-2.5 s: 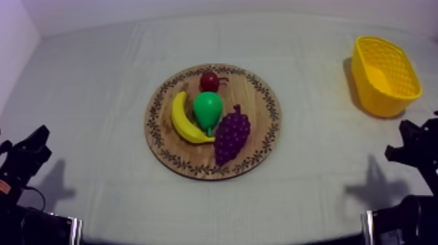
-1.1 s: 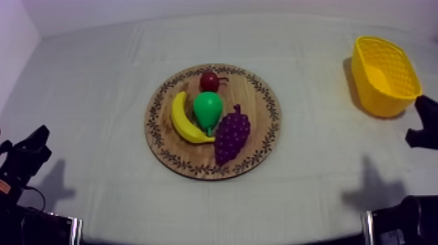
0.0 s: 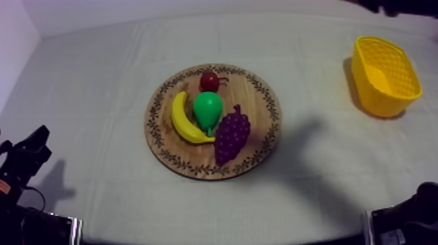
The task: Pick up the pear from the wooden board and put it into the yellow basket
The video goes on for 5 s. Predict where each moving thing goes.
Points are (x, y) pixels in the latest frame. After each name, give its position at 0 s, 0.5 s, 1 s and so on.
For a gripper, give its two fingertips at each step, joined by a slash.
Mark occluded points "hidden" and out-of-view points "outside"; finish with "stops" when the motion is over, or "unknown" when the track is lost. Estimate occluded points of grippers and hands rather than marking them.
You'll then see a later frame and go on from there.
green pear: (208, 112) (208, 112) (208, 112) (208, 112) (208, 112) (208, 112) (207, 113) (206, 113) (206, 114) (209, 100) (228, 81)
right gripper: outside (240, 54)/(247, 43) (216, 100)/(238, 93) (201, 108)/(235, 104) (189, 107)/(234, 105) (186, 107)/(230, 106) (188, 110)/(228, 109) (189, 112)/(226, 111) (192, 113)/(222, 112) (196, 99)/(224, 98) (214, 79)/(243, 79)

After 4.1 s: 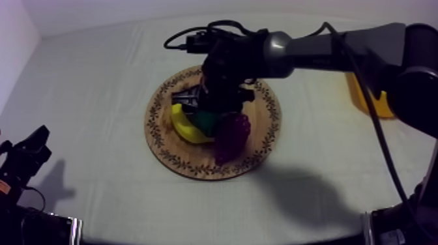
green pear: (206, 114) (210, 97) (243, 75) (318, 48) (393, 21) (394, 47) (390, 60) (382, 65) (376, 71) (378, 78) (377, 80)
right gripper: (193, 113)/(221, 112) (196, 95)/(225, 94) (229, 73)/(258, 74) (306, 45)/(332, 48) (383, 16)/(406, 23) (385, 42)/(406, 48) (381, 55)/(400, 59) (374, 60)/(390, 62) (369, 62)/(382, 63) (373, 60)/(379, 57) (380, 66)/(382, 60)

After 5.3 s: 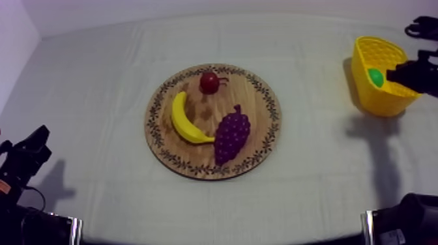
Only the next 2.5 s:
right gripper: (387, 77)/(389, 70) (393, 104)/(396, 98) (394, 121)/(398, 115) (395, 125)/(400, 119) stops

